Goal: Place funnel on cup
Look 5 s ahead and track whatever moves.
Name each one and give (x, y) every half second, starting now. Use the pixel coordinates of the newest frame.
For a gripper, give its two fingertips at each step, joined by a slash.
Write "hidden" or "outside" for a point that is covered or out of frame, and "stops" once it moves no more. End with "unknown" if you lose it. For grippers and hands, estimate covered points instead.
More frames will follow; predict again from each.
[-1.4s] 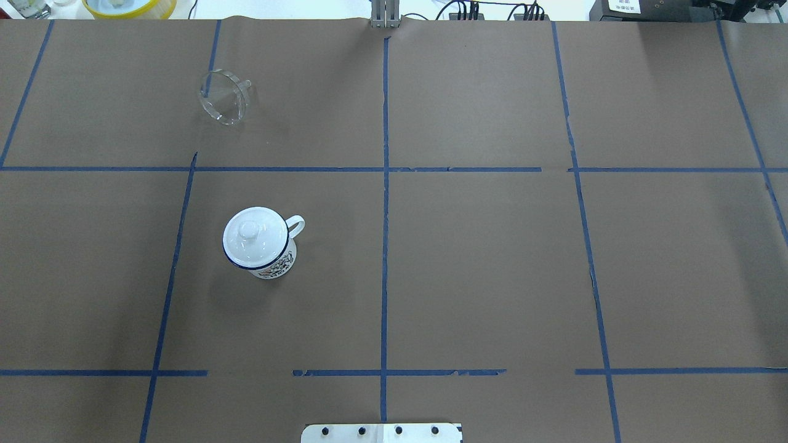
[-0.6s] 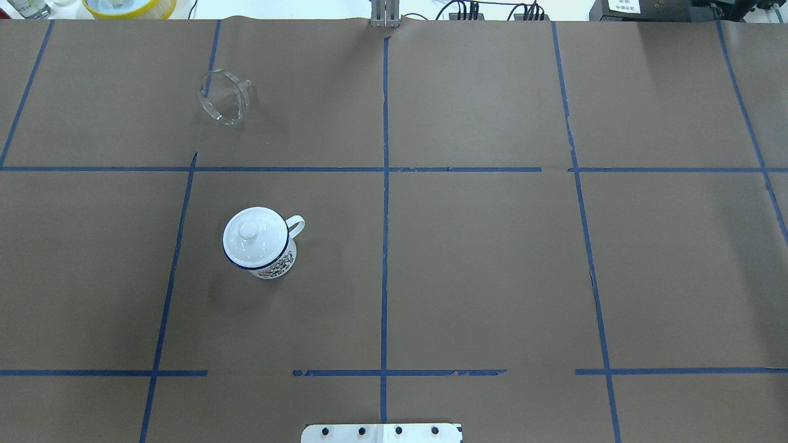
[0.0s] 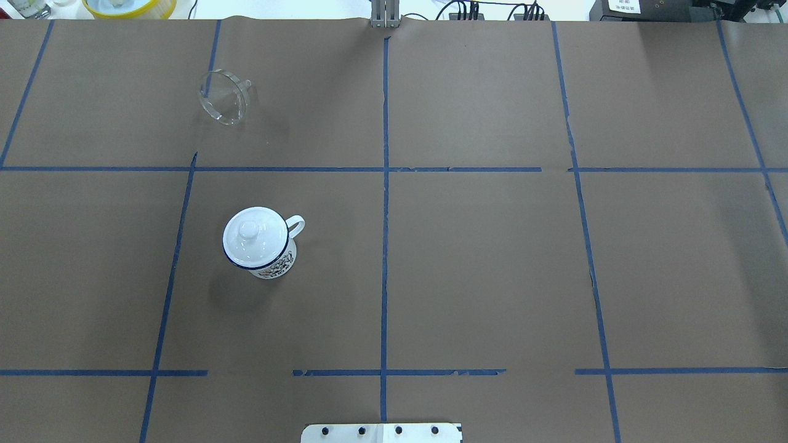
white cup lid: (255, 236) (255, 236) (255, 236) (255, 236) (255, 236) (255, 236) (255, 236) (253, 237) (246, 230) (192, 229) (144, 248)
robot's left gripper: outside (14, 82)/(60, 79) (141, 145)/(193, 135) (210, 198)/(263, 188) (224, 225)/(276, 216) (226, 227)/(275, 219) (228, 231)/(275, 223) (237, 232)/(264, 228) (237, 229)/(257, 226) (185, 205)/(208, 203) (108, 247)/(131, 247)

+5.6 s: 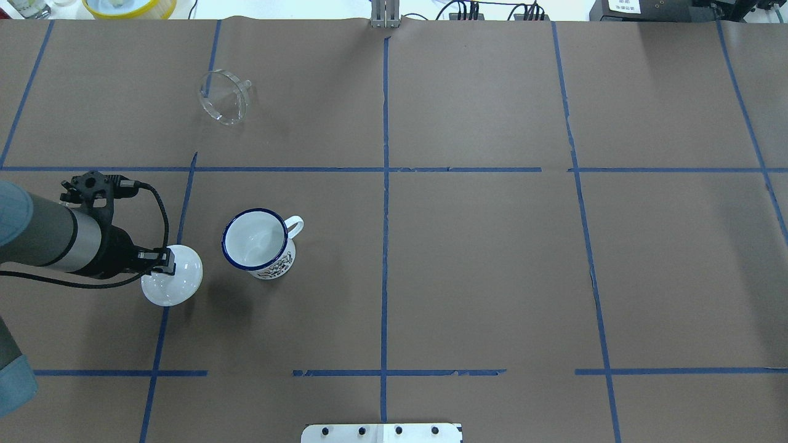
white cup lid: (171, 274) (189, 303) (192, 307) stops
clear glass funnel: (225, 97) (225, 97) (225, 97) (225, 97) (225, 97) (225, 97) (225, 97) (225, 97) (228, 76) (231, 54) (239, 41)
robot's left gripper: (155, 270)/(173, 270) (174, 300)/(191, 300) (174, 303)/(197, 302) (146, 255)/(194, 246) (153, 167)/(190, 136) (202, 116)/(220, 76) (217, 101)/(230, 63) (224, 97)/(236, 62) (226, 67)/(227, 63) (229, 30)/(229, 28) (244, 8)/(244, 6)

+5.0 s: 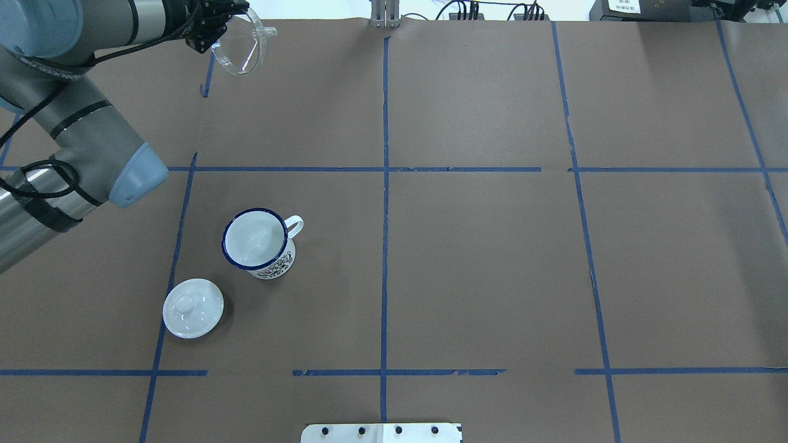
clear glass funnel: (240, 41) (230, 90) (213, 219) (224, 220) (235, 221) (244, 224) (249, 231) stops
robot's left gripper: (245, 8)/(246, 6) (244, 50)/(245, 48) (244, 187)/(246, 185) (257, 208)/(259, 207) (268, 204)/(270, 203) (273, 208)/(274, 207) (279, 218)/(280, 217) (278, 222)/(280, 221) (275, 223)/(283, 219) (241, 201)/(287, 183) (102, 140)/(159, 132)

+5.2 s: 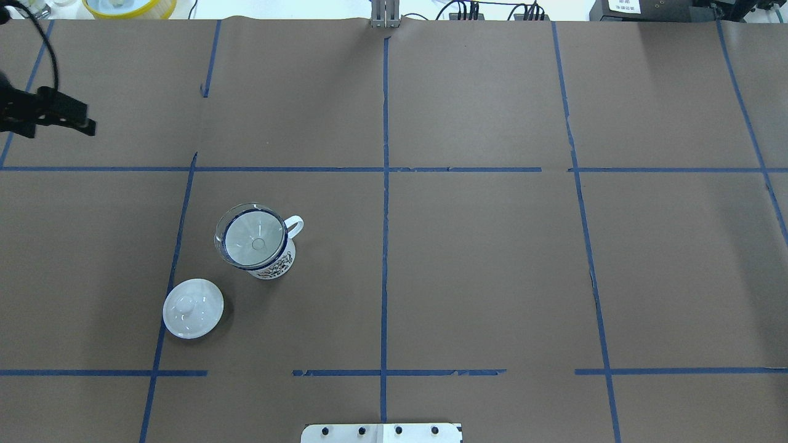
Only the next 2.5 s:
robot's left gripper: (33, 131)/(89, 130) outside outside outside outside outside

